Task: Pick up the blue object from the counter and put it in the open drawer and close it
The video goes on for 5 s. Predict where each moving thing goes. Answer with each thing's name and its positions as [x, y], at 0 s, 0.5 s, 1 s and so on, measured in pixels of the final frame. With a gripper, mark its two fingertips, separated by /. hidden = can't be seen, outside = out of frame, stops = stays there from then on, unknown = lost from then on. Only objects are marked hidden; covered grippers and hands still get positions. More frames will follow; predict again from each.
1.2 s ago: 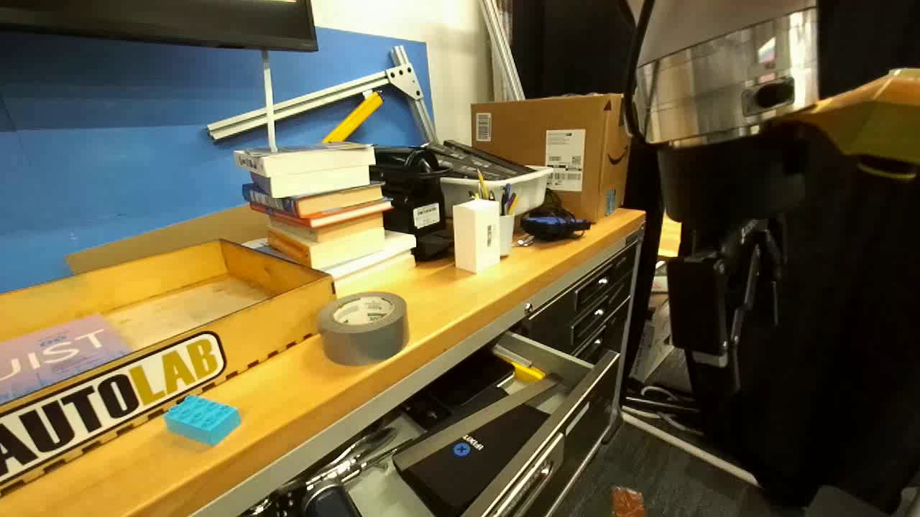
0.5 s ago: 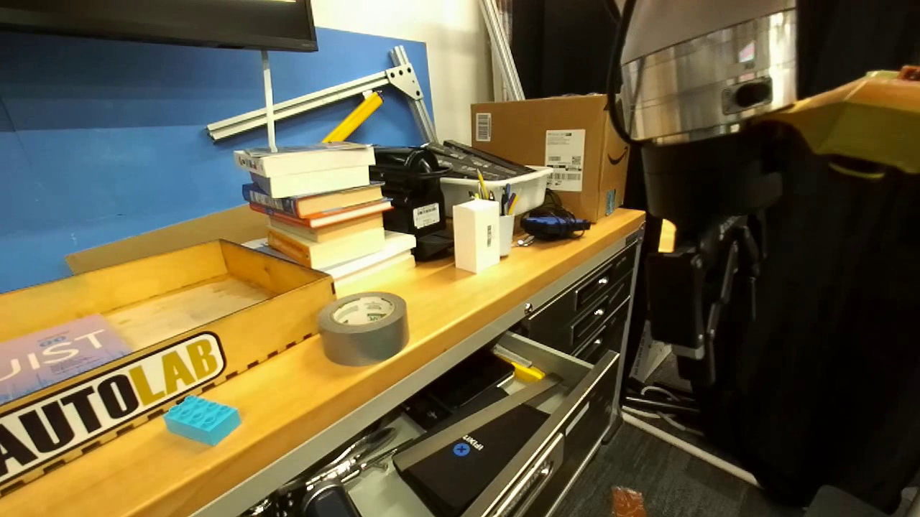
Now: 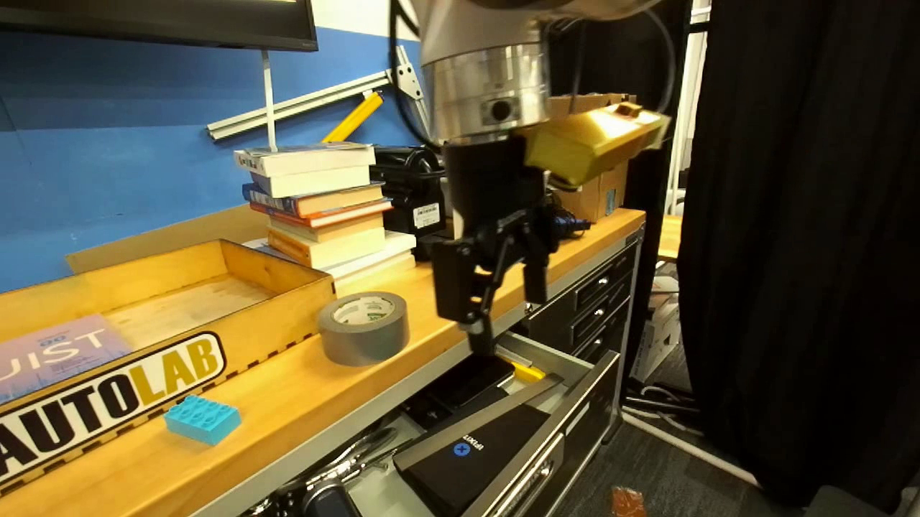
blue toy brick: [203, 419] [203, 419] [203, 419] [209, 417] [233, 411] [352, 396] [436, 434] [479, 452] [474, 449] [469, 445] hidden
black metal tool drawer: [467, 445] [467, 445] [467, 445] [467, 445] [467, 445] [467, 445] [467, 445] [465, 444] [460, 441] [456, 439] [436, 434]
gripper: [535, 302]/[487, 349] [378, 370]/[310, 431] [284, 398]/[200, 468] [248, 394]/[168, 447] [245, 404]/[212, 427] [366, 387]/[339, 407] [483, 403]/[450, 422] [568, 414]/[503, 455] [625, 482]/outside [607, 515]/outside [564, 478]/[501, 515]

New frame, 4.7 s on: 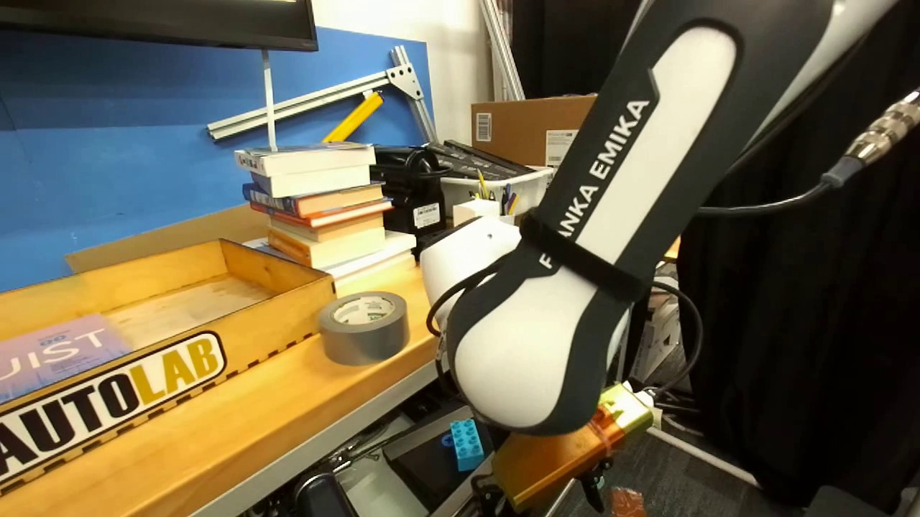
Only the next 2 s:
black metal tool drawer: [454, 438] [426, 432] [400, 425] [387, 419] [385, 418]
gripper: [593, 508]/outside [547, 461]/[485, 496] [500, 432]/[440, 462] [476, 420]/[417, 445] [467, 424]/[406, 454]

